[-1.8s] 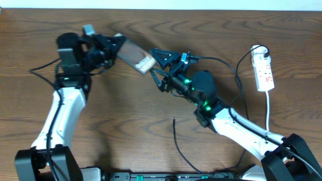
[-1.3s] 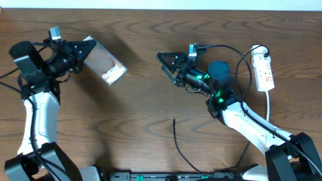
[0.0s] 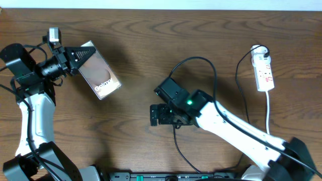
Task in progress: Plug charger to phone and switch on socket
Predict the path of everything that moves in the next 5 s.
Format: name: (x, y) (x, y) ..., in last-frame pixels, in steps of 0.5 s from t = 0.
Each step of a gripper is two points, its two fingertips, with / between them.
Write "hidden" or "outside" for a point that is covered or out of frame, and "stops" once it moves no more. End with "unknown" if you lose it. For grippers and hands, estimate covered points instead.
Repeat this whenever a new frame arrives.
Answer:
black charger cable: (245, 152) (245, 152) (245, 152) (245, 152) (245, 152) (244, 151) (238, 147) (229, 138) (225, 132) (222, 129) (218, 126)
robot's right gripper: (152, 119)/(177, 120) (159, 127)/(180, 128) (161, 128)/(181, 129) (165, 127)/(177, 128) (170, 126)/(174, 127) (172, 126)/(172, 126) (158, 120)/(158, 120) (146, 100)/(146, 100) (138, 107)/(138, 107) (129, 106)/(129, 106) (125, 103)/(125, 103)

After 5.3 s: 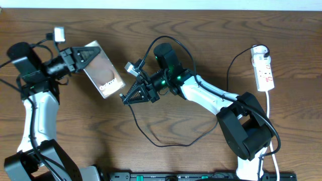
robot's right gripper: (125, 102)/(125, 102) (124, 102)/(124, 102) (124, 102)/(124, 102) (124, 101)/(124, 101) (124, 101)/(124, 101) (124, 101)/(124, 101) (123, 100)/(123, 100) (122, 99)/(122, 99) (120, 97)/(120, 97) (120, 97)/(120, 97) (120, 97)/(118, 90)

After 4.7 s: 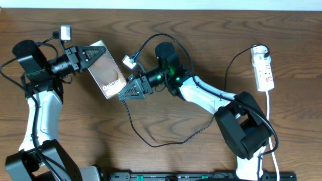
Galaxy smartphone: (106, 69) (102, 70) (99, 70) (96, 70) (109, 78) (116, 88) (117, 96) (118, 101) (119, 104) stops
black charger cable: (212, 121) (211, 121) (209, 121) (207, 121) (217, 128) (222, 133) (224, 135) (225, 136) stops
robot's left gripper: (104, 49)/(104, 49) (100, 50)/(100, 50) (91, 50)/(91, 50) (91, 50)/(91, 50) (104, 57)/(104, 56) (109, 76)/(109, 76) (110, 86)/(110, 85) (111, 90)/(111, 89) (112, 94)/(113, 93) (113, 96)/(113, 95) (114, 96)/(115, 95)
robot's right gripper: (119, 97)/(118, 92) (122, 93)/(122, 87) (139, 63)/(144, 65) (155, 63)/(170, 70) (189, 67)/(213, 73) (197, 76)/(222, 82) stops

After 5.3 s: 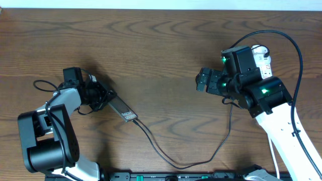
Galaxy smartphone: (120, 106) (120, 106) (120, 107) (120, 107) (122, 107) (126, 104) stops
robot's left gripper: (114, 96)/(115, 95) (114, 96)/(115, 94) (113, 97)/(116, 92) (113, 98)/(117, 91) (112, 100)/(118, 89) (111, 101)/(119, 89) (110, 100)/(118, 89) (96, 93)/(113, 81) (106, 73)/(133, 74) (109, 71)/(136, 75) (109, 71)/(136, 75)
robot's right gripper: (198, 78)/(223, 85) (198, 79)/(223, 85) (198, 79)/(224, 85) (198, 79)/(224, 85) (198, 79)/(224, 85) (198, 79)/(224, 85) (199, 80)/(225, 86) (199, 80)/(225, 86) (201, 80)/(227, 87) (221, 76)/(246, 85) (273, 61)/(294, 74)

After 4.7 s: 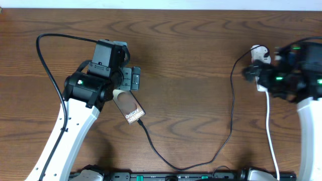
robot's right gripper: (248, 70)/(270, 83) (278, 53)/(298, 63) (269, 60)/(287, 67) (253, 63)/(270, 68) (250, 63)/(268, 67) (252, 61)/(270, 64) (251, 61)/(268, 65) (251, 61)/(268, 66) (250, 60)/(267, 66) (250, 60)/(267, 66) (261, 63)/(283, 72)

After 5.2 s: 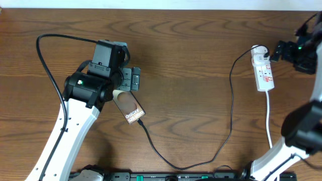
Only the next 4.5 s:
robot's left gripper: (109, 71)/(136, 75) (109, 71)/(136, 75) (109, 71)/(136, 75) (106, 73)/(134, 76) (88, 79)/(120, 82) (84, 80)/(114, 84) (85, 93)/(114, 98) (88, 100)/(114, 102) (81, 105)/(107, 102) (81, 104)/(107, 102)
robot's right gripper: (272, 59)/(297, 69) (282, 56)/(310, 69) stops

